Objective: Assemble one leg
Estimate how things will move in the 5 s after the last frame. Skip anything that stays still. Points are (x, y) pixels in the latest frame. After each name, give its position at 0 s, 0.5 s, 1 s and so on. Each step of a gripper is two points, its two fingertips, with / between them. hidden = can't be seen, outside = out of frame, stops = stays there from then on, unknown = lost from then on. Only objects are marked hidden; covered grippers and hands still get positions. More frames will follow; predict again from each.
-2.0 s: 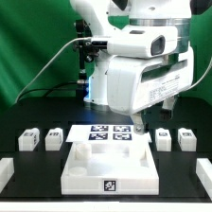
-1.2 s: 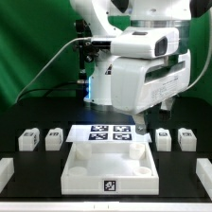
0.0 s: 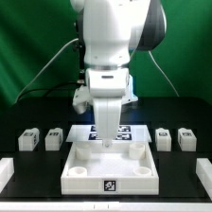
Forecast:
white square tabletop: (110, 168) (110, 168) (111, 170) (111, 170) (127, 177) (151, 182) (161, 183) stops
gripper: (107, 147)/(106, 133) (105, 155)/(105, 145) (105, 150)/(105, 149) (105, 150)/(105, 149) (120, 158)/(120, 156) (139, 163)/(139, 162) (148, 164)/(148, 162) (149, 167)/(147, 159) (149, 172)/(146, 155) (148, 172)/(145, 154) (160, 155)/(169, 141)

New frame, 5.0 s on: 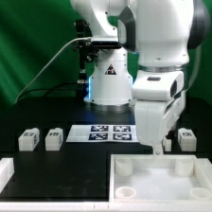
white table leg with tags: (187, 139) (187, 139) (187, 139) (187, 139) (187, 139) (187, 139) (187, 139) (189, 139) (190, 139) (186, 135) (177, 128)
gripper: (160, 155)/(169, 141) (172, 147)/(195, 136) (180, 138)/(210, 134) (178, 136)/(208, 133) (180, 136)/(209, 132) (180, 138)/(210, 136) (179, 141)/(208, 139) (187, 141)/(200, 140) (187, 141)/(200, 140) (185, 128)/(199, 126) (179, 119)/(194, 116)

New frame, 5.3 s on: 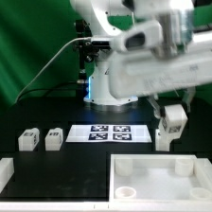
white table leg with tags: (172, 123) (181, 131) (190, 139) (197, 148) (201, 158) (203, 165) (203, 169) stops
gripper: (166, 117)/(182, 113) (163, 99)/(181, 98) (177, 117)/(196, 115) (186, 134)/(206, 131) (193, 146)/outside (193, 149)/(210, 146) (191, 157)/(210, 154) (189, 159)/(210, 156) (179, 162)/outside (179, 162)/outside (175, 155)/outside

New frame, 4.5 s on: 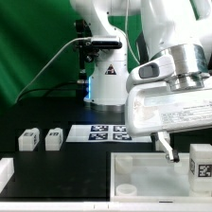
gripper: (179, 162)/outside (175, 155)/outside (184, 160)/outside (193, 163)/outside (191, 164)/outside (188, 161)/(205, 163) (194, 160)/(202, 166) (187, 159)/outside (179, 163)/outside (186, 165)/outside (193, 162)/outside

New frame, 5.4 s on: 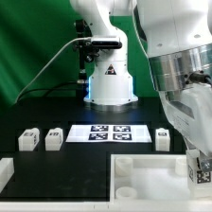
gripper: (199, 161)/(206, 168) (195, 159)/(210, 172) (183, 162)/outside (184, 165)/outside (196, 162)/outside (204, 162)/(210, 170) (203, 159)/outside (188, 160)/outside (184, 162)/outside (196, 161)/outside (206, 160)/(208, 169)

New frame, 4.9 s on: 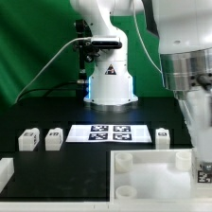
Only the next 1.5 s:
white square tabletop: (161, 180) (158, 180) (156, 182) (156, 182)
white table leg with tags: (204, 174) (199, 174) stops
gripper: (204, 159)/(210, 168) (205, 159)/(205, 171) (202, 148)/(210, 167) (199, 137)/outside

